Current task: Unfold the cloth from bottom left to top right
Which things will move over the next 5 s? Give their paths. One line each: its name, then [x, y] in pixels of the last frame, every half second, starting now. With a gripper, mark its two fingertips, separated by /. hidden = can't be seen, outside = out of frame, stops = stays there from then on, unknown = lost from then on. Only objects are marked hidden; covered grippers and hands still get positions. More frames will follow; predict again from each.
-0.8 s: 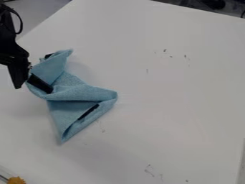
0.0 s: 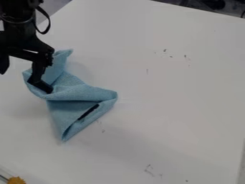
black robot gripper: [2, 74]/[32, 83] [20, 70]/[50, 77] [22, 74]/[50, 80] [17, 82]/[45, 87] [0, 76]/[29, 86] [6, 88]/[35, 90] [15, 88]/[30, 88] [14, 82]/[32, 83] [8, 85]/[41, 84] [16, 97]/[46, 92] [23, 101]/[46, 98]

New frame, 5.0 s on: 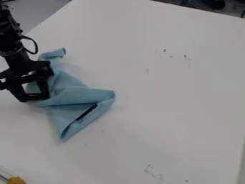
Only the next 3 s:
light blue cloth with black strips: [67, 96] [70, 96] [73, 96] [76, 98] [74, 99] [72, 100] [70, 100]
black robot gripper: [23, 101]/[46, 98] [27, 101]/[50, 100] [32, 101]/[54, 101] [33, 111]/[61, 108] [40, 100]/[61, 97] [48, 81]/[60, 80] [53, 69]/[59, 70]

